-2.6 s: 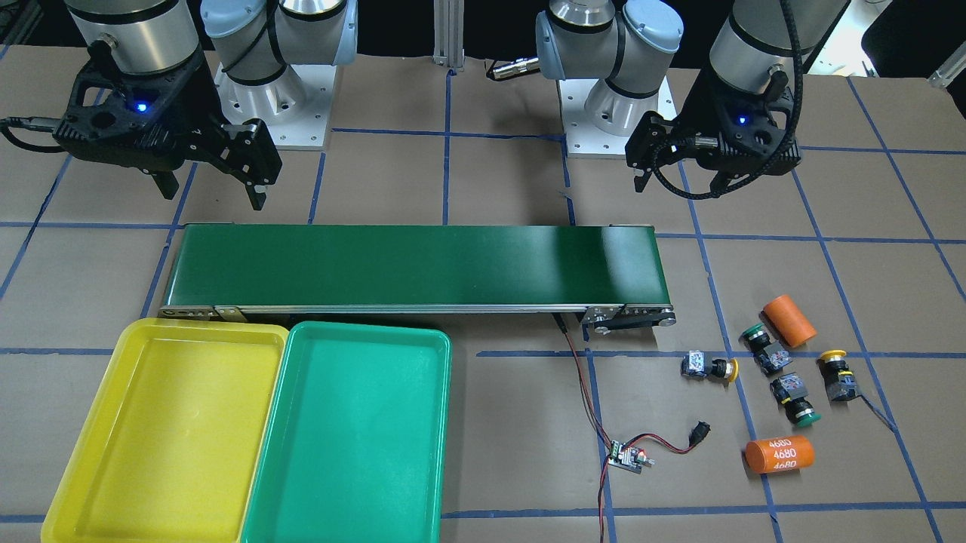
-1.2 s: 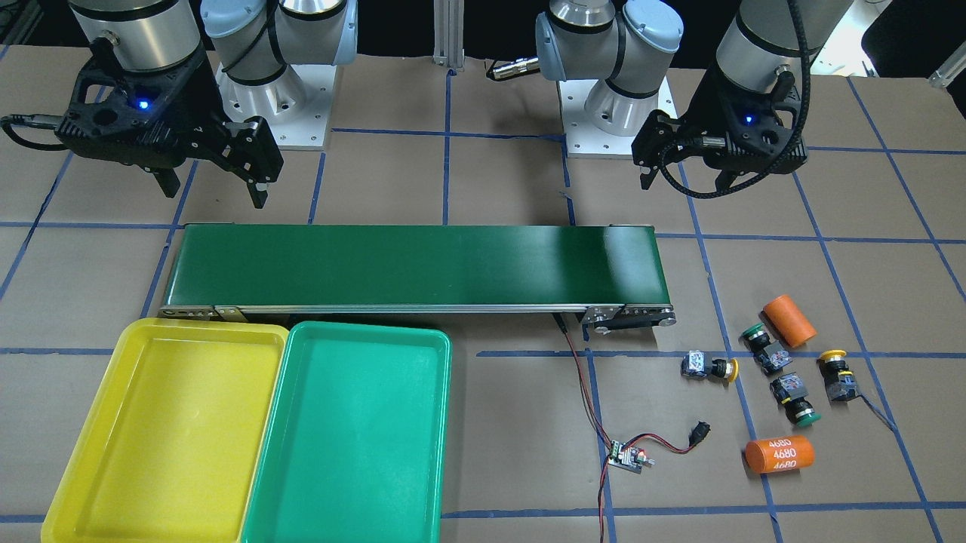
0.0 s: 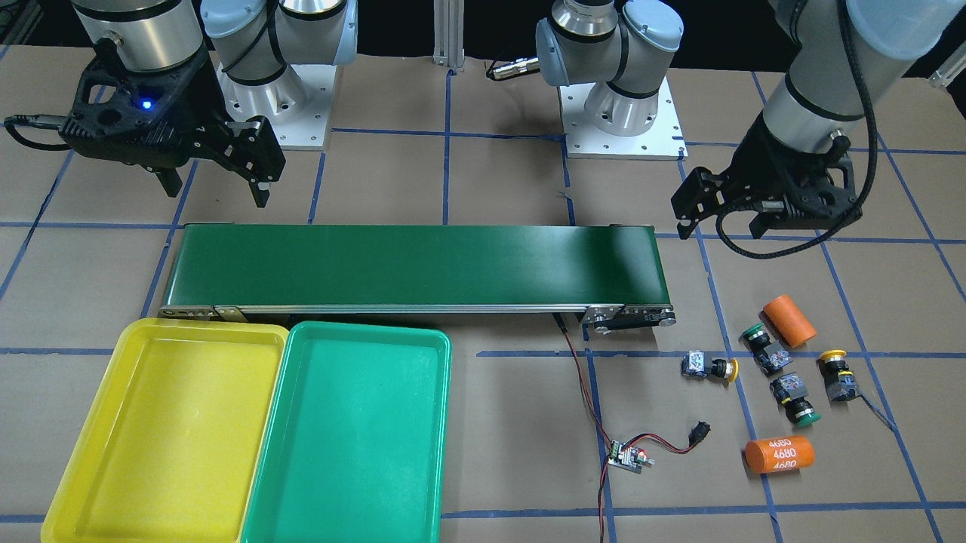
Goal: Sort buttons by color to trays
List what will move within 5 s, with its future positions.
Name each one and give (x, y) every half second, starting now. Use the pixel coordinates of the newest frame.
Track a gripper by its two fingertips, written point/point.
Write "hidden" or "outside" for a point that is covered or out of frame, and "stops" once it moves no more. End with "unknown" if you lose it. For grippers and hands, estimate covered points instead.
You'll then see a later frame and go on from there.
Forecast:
orange cylinder marked 4680: (779, 454) (779, 454) (779, 454) (779, 454) (779, 454) (779, 454) (779, 454) (779, 454) (787, 435) (775, 409) (726, 357)
robot's left gripper: (749, 237)/(684, 238) (791, 324)/(728, 328) (833, 427)/(771, 430) (826, 462)/(768, 463) (829, 472)/(771, 471) (825, 473)/(768, 471) (816, 468)/(760, 467) (809, 463)/(754, 462) (813, 450)/(761, 449) (773, 369)/(715, 367) (690, 283)/(638, 281)

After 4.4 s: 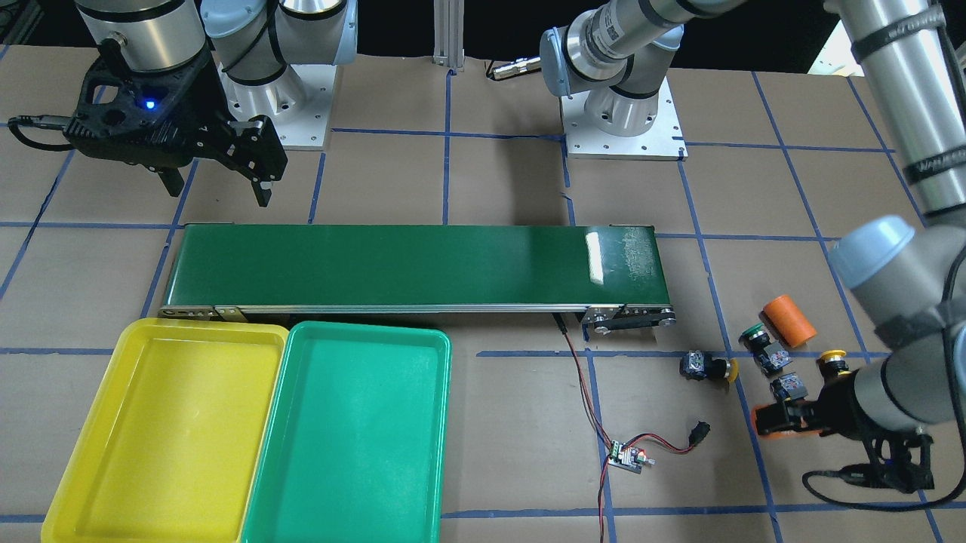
orange cylinder marked 4680: (786, 421) (737, 369) (687, 317) (638, 265) (632, 264) (622, 264) (611, 264) (599, 264) (588, 264) (578, 264) (567, 264)
robot's left gripper: (795, 392)/(738, 391) (701, 298)/(647, 295) (673, 266)/(623, 263) (664, 270)/(616, 268) (663, 265)/(612, 263) (730, 260)/(672, 260) (831, 280)/(775, 284) (836, 306)/(787, 314) (818, 316)/(773, 324) (808, 324)/(777, 330) (820, 325)/(794, 330)

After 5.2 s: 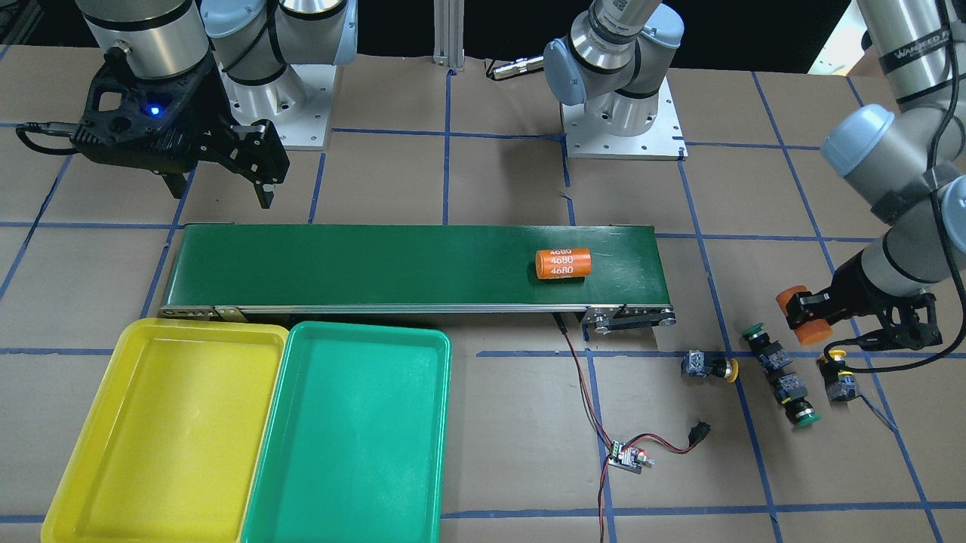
orange cylinder marked 4680: (563, 264) (553, 264) (543, 264) (534, 264) (524, 264) (514, 264) (502, 264) (491, 264) (480, 264) (470, 264) (460, 264)
plain orange cylinder: (803, 314) (742, 295) (681, 276) (643, 267) (626, 266) (609, 265) (598, 265) (587, 265) (576, 265) (566, 265) (556, 265)
robot's left gripper: (819, 321)/(789, 324) (752, 291)/(722, 297) (675, 268)/(651, 281) (647, 264)/(623, 277) (642, 256)/(607, 276) (713, 273)/(666, 297) (847, 315)/(797, 330) (895, 357)/(842, 361) (887, 385)/(836, 385) (862, 390)/(828, 388) (866, 385)/(847, 384)

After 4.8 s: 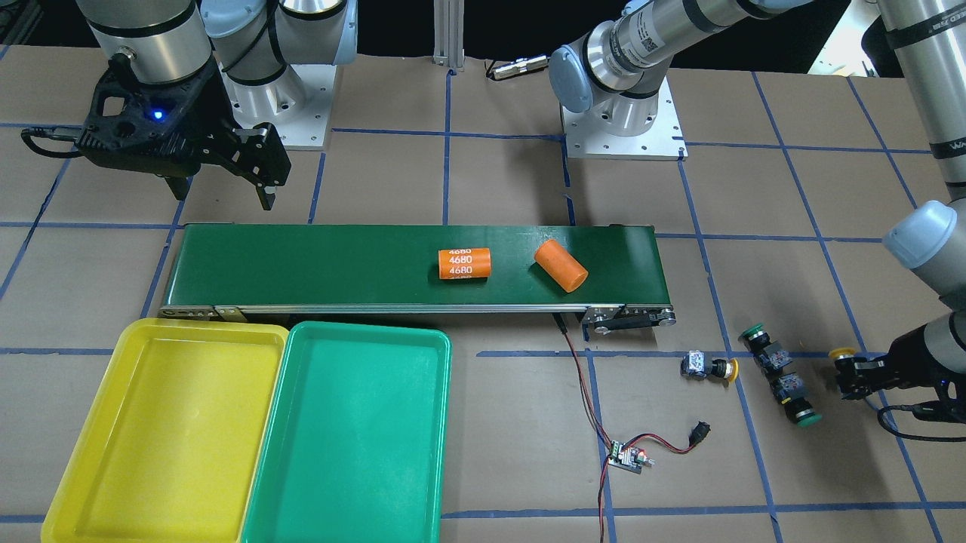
orange cylinder marked 4680: (463, 264) (454, 264) (444, 264) (433, 264) (424, 264) (413, 264) (403, 264) (392, 264) (381, 264) (370, 264) (362, 264)
plain orange cylinder: (560, 265) (550, 265) (540, 265) (530, 265) (522, 265) (511, 265) (501, 265) (490, 265) (480, 265) (470, 265) (462, 265)
yellow push button: (848, 373) (825, 341) (741, 300) (651, 259) (632, 261) (621, 261) (612, 262) (602, 262) (592, 262) (582, 262) (573, 262)
robot's left gripper: (860, 389)/(842, 387) (843, 365)/(822, 364) (743, 304)/(723, 302) (667, 275)/(648, 272) (647, 275)/(627, 273) (716, 291)/(660, 288) (822, 348)/(763, 347) (800, 360)/(747, 359) (760, 374)/(710, 366) (744, 379)/(696, 367) (740, 377)/(692, 365)

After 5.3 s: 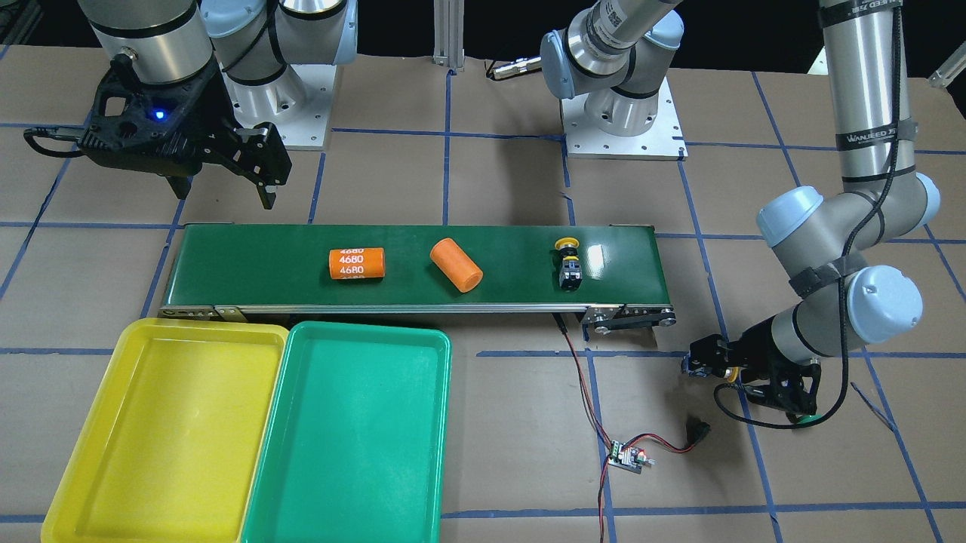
orange cylinder marked 4680: (356, 264) (342, 264) (336, 264) (324, 264) (311, 264) (298, 264) (288, 264) (277, 264) (266, 264) (254, 264) (243, 264)
plain orange cylinder: (456, 265) (442, 265) (436, 265) (424, 265) (411, 265) (399, 265) (389, 265) (379, 265) (368, 265) (357, 265) (346, 265)
yellow push button: (568, 262) (555, 262) (549, 262) (538, 262) (525, 262) (514, 262) (504, 262) (494, 262) (483, 262) (473, 262) (462, 262)
yellow push button: (709, 367) (709, 367) (709, 367) (707, 364) (704, 361) (731, 359) (694, 313) (653, 277) (633, 274) (613, 270) (600, 268)
robot's left gripper: (737, 375)/(689, 364) (730, 372)/(683, 361) (733, 374)/(685, 363) (724, 374)/(678, 361) (721, 372)/(677, 360) (745, 371)/(702, 362) (728, 327)/(682, 319) (660, 270)/(617, 259) (642, 271)/(601, 260) (644, 274)/(596, 264) (756, 306)/(697, 304)

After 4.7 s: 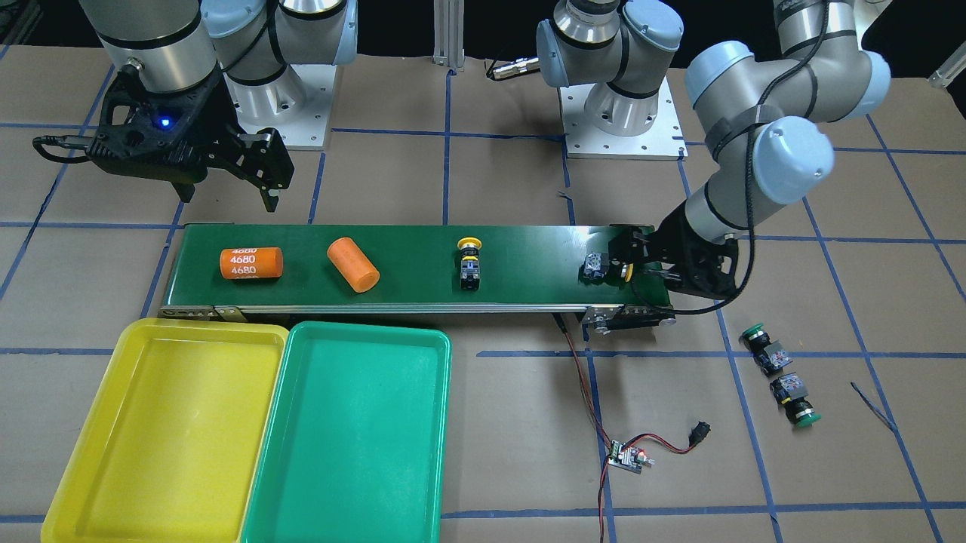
orange cylinder marked 4680: (251, 264) (240, 264) (229, 263) (218, 262) (207, 262) (196, 262) (171, 273) (142, 287) (114, 300) (105, 303) (102, 302)
plain orange cylinder: (353, 265) (342, 264) (331, 264) (320, 264) (309, 264) (298, 264) (288, 264) (277, 264) (267, 264) (256, 264) (246, 264)
yellow push button: (469, 262) (458, 262) (447, 262) (437, 262) (427, 262) (417, 262) (407, 262) (397, 262) (387, 262) (377, 262) (367, 262)
yellow push button: (607, 268) (597, 268) (587, 268) (577, 268) (567, 268) (556, 268) (546, 268) (536, 268) (526, 268) (516, 268) (507, 268)
green push button: (794, 400) (794, 400) (794, 400) (795, 399) (797, 398) (799, 397) (756, 361) (700, 316) (644, 271) (623, 261) (613, 261)
robot's left gripper: (666, 279)/(615, 270) (794, 325)/(735, 326) (841, 372)/(787, 380) (827, 389)/(782, 398) (805, 403)/(785, 410) (813, 401)/(791, 407) (719, 329)/(696, 328) (659, 274)/(637, 270) (645, 266)/(622, 262) (685, 278)/(633, 268) (768, 304)/(712, 299)

